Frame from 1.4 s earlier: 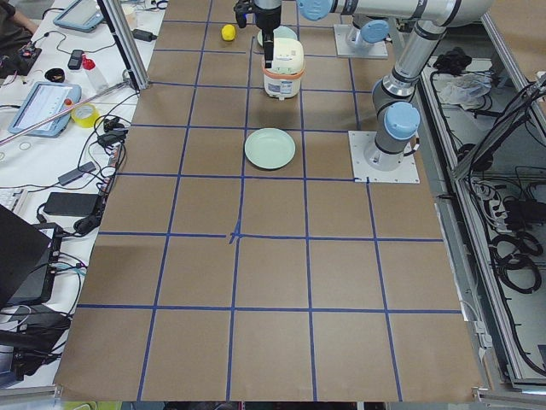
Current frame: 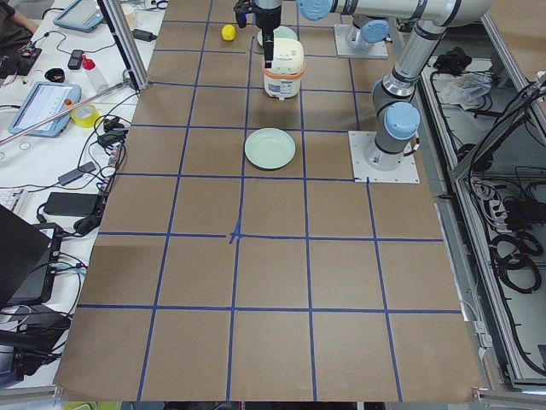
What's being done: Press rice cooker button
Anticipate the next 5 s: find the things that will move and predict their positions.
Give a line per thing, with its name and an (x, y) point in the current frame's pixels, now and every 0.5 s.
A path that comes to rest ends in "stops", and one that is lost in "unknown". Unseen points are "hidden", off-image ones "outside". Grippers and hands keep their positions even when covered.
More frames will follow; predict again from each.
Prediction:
white rice cooker lid: (284, 56) (284, 56) (284, 56) (284, 56) (284, 56) (284, 56) (284, 56) (285, 52) (287, 44) stops

